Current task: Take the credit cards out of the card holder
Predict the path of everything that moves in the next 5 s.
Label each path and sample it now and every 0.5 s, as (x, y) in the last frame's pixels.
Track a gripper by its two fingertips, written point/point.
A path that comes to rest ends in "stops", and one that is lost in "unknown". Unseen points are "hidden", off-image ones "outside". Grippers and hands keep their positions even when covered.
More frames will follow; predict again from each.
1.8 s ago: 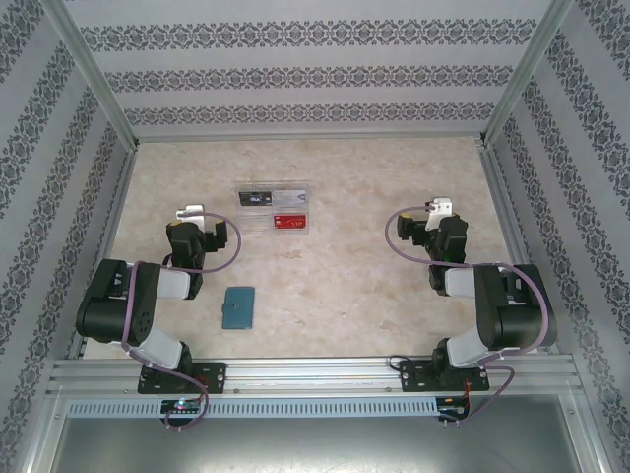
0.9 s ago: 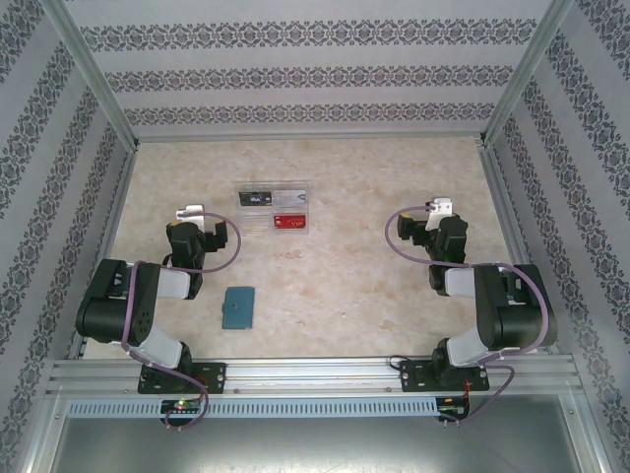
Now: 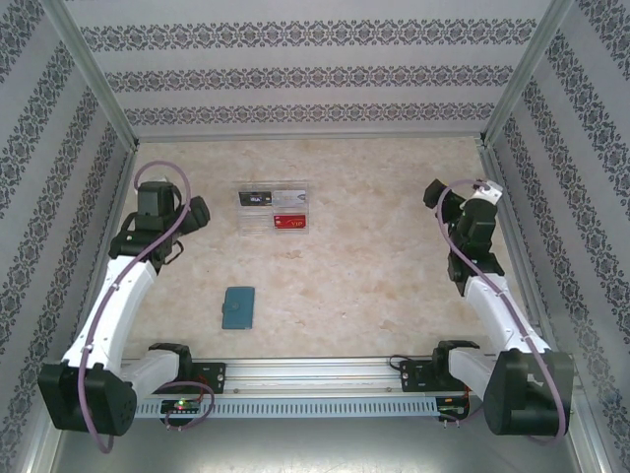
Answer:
teal card holder: (238, 307) (238, 307) (238, 307) (238, 307) (265, 295) (286, 284) (290, 281) (280, 275) (282, 276) (286, 276) (290, 275)
robot's left gripper: (165, 220)/(198, 207) (216, 284)/(241, 278) (226, 302)/(242, 300) (229, 307)/(242, 307) (241, 301)/(241, 301) (278, 265)/(278, 265) (279, 260)/(280, 260) (269, 261)/(269, 261) (267, 264)/(267, 263) (268, 265)/(268, 265) (254, 268)/(261, 266)
robot's right gripper: (439, 183)/(468, 200) (371, 210)/(402, 217) (354, 221)/(388, 223) (353, 224)/(387, 225) (354, 225)/(389, 227) (345, 230)/(379, 233) (308, 251)/(333, 254) (297, 264)/(312, 268) (288, 269)/(306, 273) (290, 267)/(299, 268) (312, 271)/(313, 271)

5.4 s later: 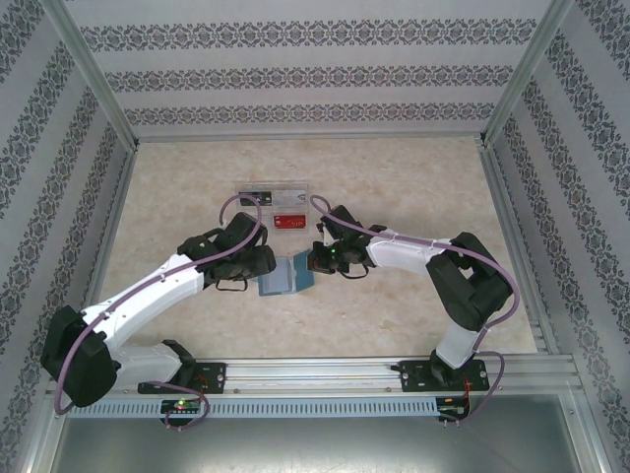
teal card holder: (286, 274) (284, 278) (281, 282) (278, 286) (275, 289) stops
robot's left gripper: (251, 267)/(269, 263) (262, 287)/(276, 283) (259, 283)/(276, 278) (251, 276)/(267, 273) (254, 285)/(270, 283) (259, 288)/(275, 285) (273, 289)/(288, 286) (286, 283)/(301, 280) (272, 272)/(284, 271) (244, 295)/(246, 295) (250, 296)/(252, 296)
robot's right gripper: (310, 267)/(311, 267) (308, 263)/(308, 264) (305, 269)/(306, 269) (305, 282)/(306, 282) (299, 285)/(300, 286) (299, 286)/(300, 286) (296, 288)/(297, 288) (305, 282)/(317, 283) (302, 277)/(313, 277) (280, 287)/(285, 287) (273, 289)/(277, 289)

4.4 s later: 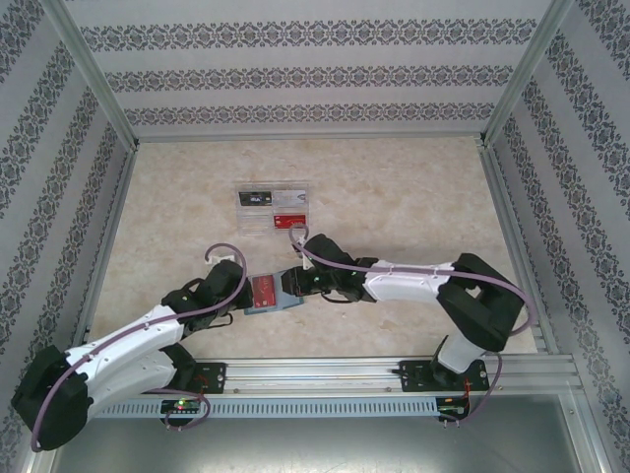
red credit card: (263, 291) (264, 291) (265, 291) (264, 291) (264, 291) (262, 291) (262, 291) (270, 289) (280, 287) (292, 273) (307, 250)
robot's right gripper: (283, 283)/(289, 283) (274, 289)/(278, 289) (271, 291)/(276, 291) (273, 287)/(278, 287) (274, 291)/(277, 291) (273, 291)/(274, 291) (273, 291)/(274, 291) (275, 291)/(276, 291) (286, 290)/(286, 290) (306, 277)/(306, 277) (316, 257)/(316, 257)

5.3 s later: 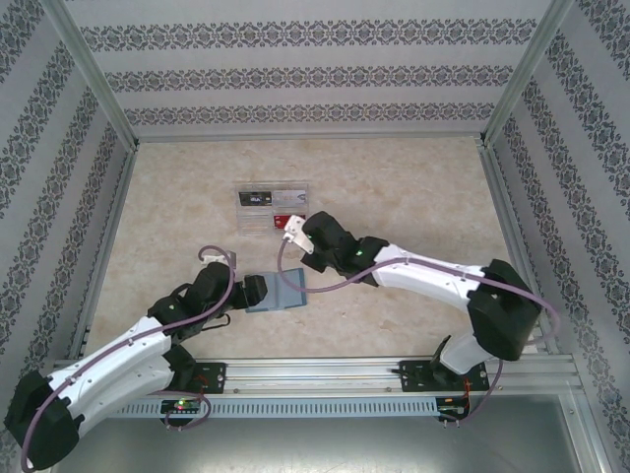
robot's left gripper: (237, 287)/(262, 283) (224, 292)/(255, 287) (220, 294)/(251, 289) (219, 295)/(251, 289) (219, 297)/(250, 291) (219, 297)/(250, 291) (219, 297)/(250, 291) (219, 297)/(250, 291) (220, 299)/(251, 294) (233, 297)/(260, 293) (246, 296)/(267, 291)
robot's right gripper: (308, 241)/(308, 241) (294, 231)/(295, 230) (297, 226)/(297, 225) (295, 227)/(295, 227) (294, 222)/(296, 210) (294, 227)/(297, 213) (294, 225)/(298, 211) (297, 213)/(302, 201) (303, 214)/(311, 202) (315, 242)/(315, 242) (309, 280)/(309, 280)

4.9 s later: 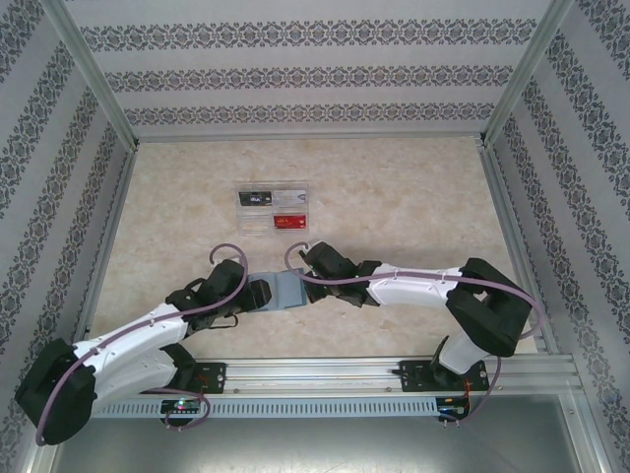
white credit card: hidden hidden hidden hidden hidden (263, 289) (264, 289) (266, 289) (267, 287) (271, 287) (277, 287)
robot's left gripper: (246, 296)/(266, 291) (252, 292)/(271, 287) (259, 290)/(278, 286) (271, 287)/(288, 283) (281, 288)/(297, 285) (253, 284)/(264, 281) (249, 293)/(252, 293) stops
robot's right gripper: (309, 280)/(309, 279) (306, 287)/(306, 287) (305, 288)/(306, 288) (305, 288)/(306, 287) (311, 277)/(312, 277) (296, 280)/(300, 279) (275, 288)/(280, 288) (275, 290)/(279, 290) (276, 289)/(277, 289) (283, 287)/(284, 287) (296, 288)/(297, 288)

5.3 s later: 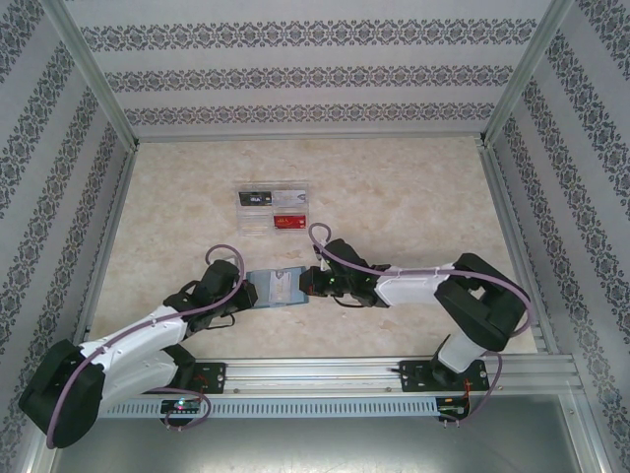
white credit card: (281, 287) (281, 287) (281, 287) (281, 287) (281, 286) (290, 284) (293, 261) (296, 239) hidden hidden hidden
robot's left gripper: (252, 293)/(254, 292) (256, 288)/(258, 288) (265, 290)/(267, 289) (267, 291)/(270, 291) (266, 290)/(268, 290) (266, 289)/(268, 289) (263, 285)/(266, 285) (239, 280)/(265, 275) (226, 284)/(255, 279) (218, 287)/(248, 281) (216, 288)/(247, 283)
robot's right gripper: (299, 284)/(300, 284) (288, 284)/(292, 284) (289, 288)/(294, 289) (287, 287)/(293, 288) (288, 286)/(289, 287) (300, 285)/(301, 285) (305, 280)/(306, 280) (302, 233)/(303, 232) (297, 214)/(297, 213) (295, 189)/(295, 188) (297, 198)/(297, 198)

